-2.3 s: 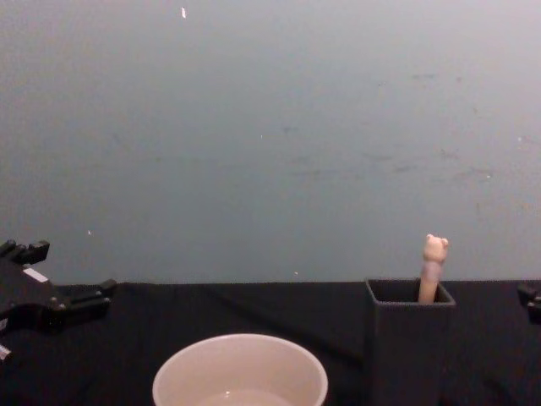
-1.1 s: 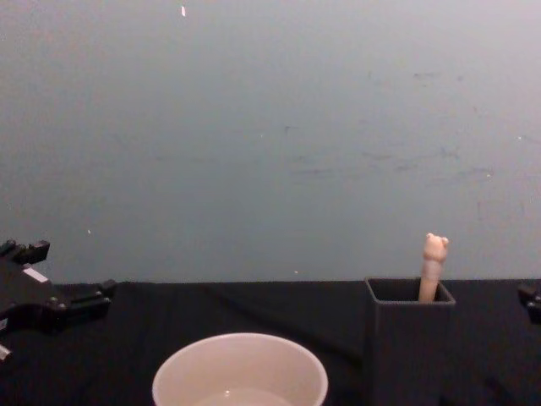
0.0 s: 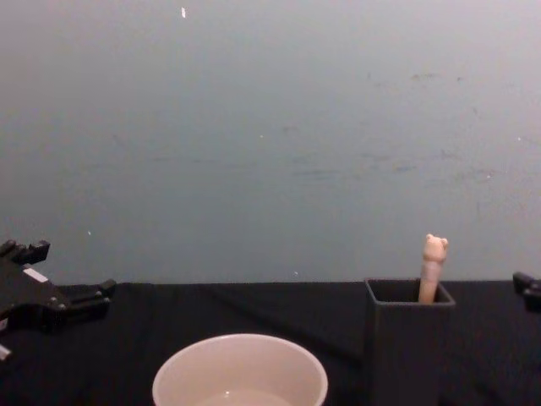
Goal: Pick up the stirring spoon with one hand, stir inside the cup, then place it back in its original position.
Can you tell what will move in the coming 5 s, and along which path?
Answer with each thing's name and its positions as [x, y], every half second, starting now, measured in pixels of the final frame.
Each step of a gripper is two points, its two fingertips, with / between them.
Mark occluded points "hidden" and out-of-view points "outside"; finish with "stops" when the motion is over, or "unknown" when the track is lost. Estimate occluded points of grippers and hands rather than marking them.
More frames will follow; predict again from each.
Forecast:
metal spoon with bear-shaped beige handle: [422, 322] [422, 322] [422, 322] [422, 322] [422, 322] [422, 322] [422, 322] [414, 285] [410, 198] [339, 197] [270, 282]
robot's right gripper: [523, 282]/outside [471, 262]/[526, 239] [414, 274]/[467, 254] [396, 266]/[450, 250] [399, 264]/[445, 251] [412, 260]/[434, 254] [419, 259]/[431, 255] [410, 219]/[422, 214] [422, 109]/[435, 107] [353, 110]/[365, 106] [270, 208]/[281, 198]

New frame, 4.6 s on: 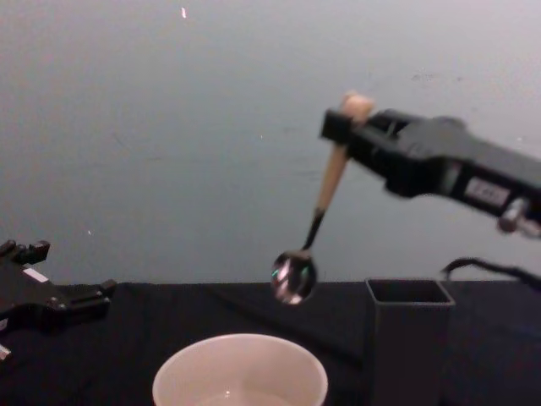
metal spoon with bear-shaped beige handle: [322, 202] [268, 293] [259, 335] [266, 336] [254, 341] [242, 346] [260, 332] [283, 346] [251, 345] [241, 338] [260, 339]
robot's right gripper: [326, 126]/[338, 120] [263, 229]/[274, 218] [248, 273]/[259, 262] [270, 271]/[281, 260] [272, 297]/[283, 284] [232, 279]/[245, 267] [250, 267]/[262, 256] [272, 283]/[284, 271] [233, 305]/[245, 291] [231, 269]/[244, 258] [252, 268]/[264, 257]

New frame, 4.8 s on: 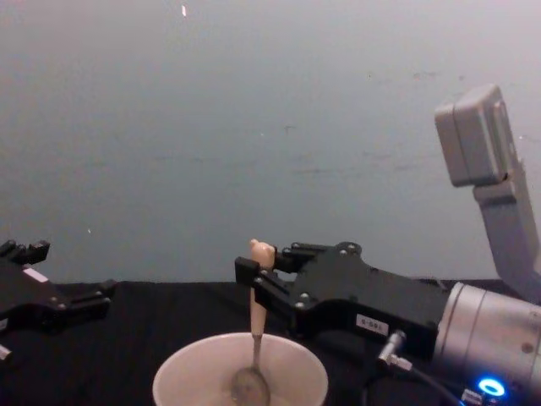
metal spoon with bear-shaped beige handle: [256, 330] [265, 353] [246, 365] [236, 335] [252, 329] [273, 340] [249, 355] [238, 347] [256, 319] [279, 265] [338, 171]
robot's right gripper: [245, 267]/[257, 256] [269, 277]/[280, 266] [234, 302]/[246, 288] [219, 266]/[233, 255] [245, 262]/[258, 252] [266, 268]/[279, 257] [239, 297]/[252, 284] [215, 271]/[229, 260] [243, 266]/[256, 255] [271, 207]/[284, 198] [346, 90]/[358, 82]

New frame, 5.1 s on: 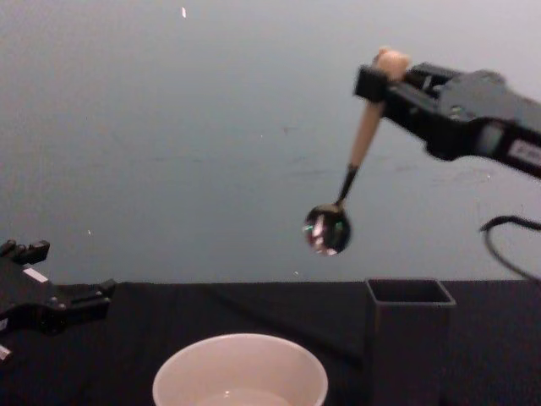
metal spoon with bear-shaped beige handle: [357, 156] [429, 173] [425, 226] [421, 272] [419, 291] [417, 311] [415, 326] stops
robot's right gripper: [368, 78]/[380, 71] [440, 95]/[450, 88] [441, 144]/[451, 136] [422, 207]/[432, 201] [411, 243]/[422, 238] [411, 264]/[421, 259] [412, 266]/[423, 260] [399, 271]/[428, 255] [391, 276]/[438, 251] [423, 173]/[478, 159] [466, 259]/[527, 246]

